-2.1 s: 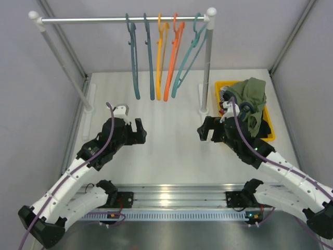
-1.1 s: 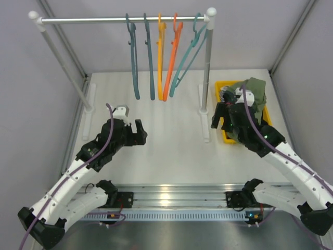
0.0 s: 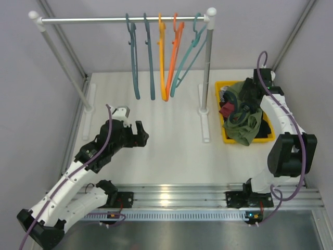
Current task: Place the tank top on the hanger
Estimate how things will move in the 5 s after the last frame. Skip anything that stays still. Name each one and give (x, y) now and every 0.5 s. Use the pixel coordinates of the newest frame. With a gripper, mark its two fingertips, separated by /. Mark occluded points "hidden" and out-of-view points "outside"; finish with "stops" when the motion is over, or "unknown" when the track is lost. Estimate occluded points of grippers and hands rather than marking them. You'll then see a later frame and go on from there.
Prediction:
olive green tank top: (245, 110) (243, 111) (244, 104) (227, 115) (210, 140) (209, 140) (209, 140) (208, 138) (196, 135) (173, 134) (176, 151)
robot's left gripper: (129, 135)/(147, 135) (130, 135)/(148, 136) (130, 135)/(147, 136) (129, 133)/(146, 135) (140, 143)/(155, 143) (157, 143)/(169, 141) (170, 141)/(180, 140) (182, 140)/(182, 140) (157, 121)/(157, 121) (145, 120)/(145, 120) (147, 150)/(157, 151)
robot's right gripper: (241, 99)/(254, 105) (246, 101)/(247, 101) (255, 60)/(256, 60) (217, 72)/(217, 72) (187, 130)/(187, 130) (187, 123)/(187, 123) (187, 124)/(187, 124) (188, 124)/(189, 124) (194, 110)/(194, 110) (198, 107)/(198, 107) (190, 143)/(191, 143)

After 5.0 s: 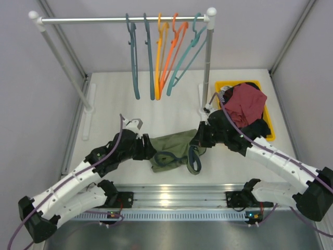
olive green tank top: (176, 151) (177, 151) (177, 151) (178, 151) (177, 151) (175, 150) (172, 150) (175, 143) (187, 130) (199, 126) (196, 140)
robot's left gripper: (147, 151)/(156, 151) (160, 157)/(169, 159) (169, 157)/(179, 159) (171, 152)/(179, 153) (165, 145)/(165, 145) (155, 142)/(155, 142) (152, 140)/(152, 140) (152, 130)/(152, 130) (152, 111)/(152, 111) (156, 106)/(156, 106) (163, 160)/(163, 160)
robot's right gripper: (191, 143)/(191, 143) (179, 133)/(180, 133) (178, 131)/(178, 131) (178, 130)/(178, 130) (179, 128)/(190, 130) (185, 152)/(195, 151) (186, 159)/(190, 158) (205, 125)/(205, 125) (228, 90)/(228, 90) (244, 77)/(244, 77) (212, 145)/(212, 145)

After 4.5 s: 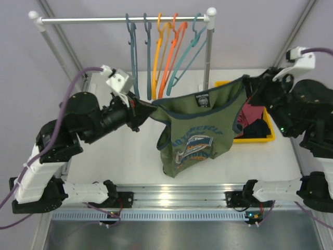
olive green tank top: (199, 126) (196, 140) (193, 155) stops
gray-blue plastic hanger: (134, 58) (134, 58) (134, 58) (134, 58) (134, 58) (134, 58) (134, 58) (133, 58) (133, 57) (131, 56) (129, 52)
robot's left gripper: (156, 107)/(156, 107) (163, 160)/(163, 160) (165, 153)/(167, 153) (150, 150)/(159, 151) (110, 118)/(124, 117) (114, 45)/(140, 42) (109, 50)/(131, 48) (121, 56)/(136, 55) (126, 63)/(136, 63) (127, 59)/(129, 59) (125, 55)/(128, 55)
robot's right gripper: (243, 77)/(244, 77) (212, 145)/(212, 145) (209, 143)/(209, 143) (208, 143)/(208, 143) (207, 144)/(207, 144) (205, 145)/(205, 145) stops

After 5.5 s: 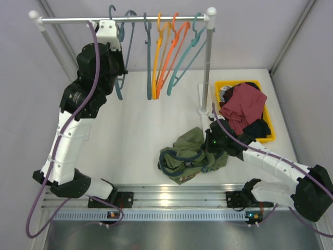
gray-blue plastic hanger: (122, 49) (119, 84) (137, 139) (150, 153) (158, 155) (164, 155) (167, 154) (167, 153) (169, 152) (176, 151) (182, 148)
robot's left gripper: (117, 55)/(120, 55) (112, 89)/(115, 90) (128, 143)/(130, 143) (138, 157)/(140, 158) (144, 158)/(145, 159) (152, 158)/(153, 159) (154, 155)/(155, 156) (154, 155)/(155, 156) (156, 152)/(157, 153) (164, 154)/(165, 155) (171, 150)/(172, 152)
robot's right gripper: (204, 148)/(204, 148) (205, 147)/(205, 147) (210, 149)/(210, 149) (208, 146)/(208, 146) (209, 144)/(209, 144) (209, 143)/(209, 143) (210, 143)/(210, 143) (211, 144)/(211, 144) (212, 144)/(212, 144) (211, 139)/(212, 139) (211, 136)/(211, 136)

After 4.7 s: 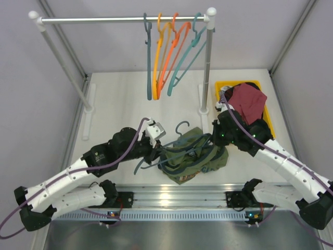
gray-blue plastic hanger: (178, 148) (186, 148) (193, 147) (199, 146) (203, 146) (204, 147) (206, 147) (207, 146) (208, 147) stops
robot's left gripper: (165, 149)/(166, 151) (176, 152)/(177, 154) (187, 149)/(188, 151) (190, 148)/(191, 149) (195, 147)/(196, 149) (196, 147)/(197, 149) (194, 146)/(196, 149) (185, 138)/(191, 142) (161, 138)/(168, 138) (161, 150)/(167, 151) (165, 156)/(168, 156)
robot's right gripper: (212, 139)/(212, 139) (211, 135)/(211, 135) (212, 134)/(212, 134) (218, 134)/(225, 133) (207, 133)/(214, 131) (204, 133)/(208, 132) (208, 134)/(209, 134) stops

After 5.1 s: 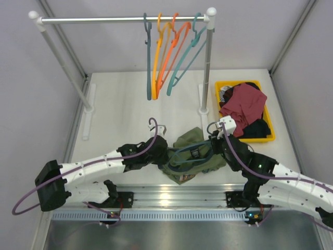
gray-blue plastic hanger: (209, 148) (209, 149) (209, 148) (209, 146) (209, 144) (203, 142) (195, 140) (194, 139) stops
robot's left gripper: (165, 157)/(167, 158) (162, 162)/(166, 162) (164, 159)/(168, 159) (165, 158)/(165, 158) (167, 154)/(167, 154) (174, 145)/(174, 145) (176, 137)/(176, 137) (167, 134)/(176, 138) (158, 130)/(168, 138) (166, 140)/(171, 146) (171, 145)/(174, 149)
robot's right gripper: (210, 135)/(211, 135) (211, 136)/(212, 135) (211, 136)/(212, 136) (212, 135)/(213, 135) (211, 132)/(212, 132) (204, 130)/(205, 130) (193, 128)/(193, 127) (194, 126)/(194, 126) (192, 127)/(193, 127) (193, 126)/(194, 125) (192, 124)/(193, 123)

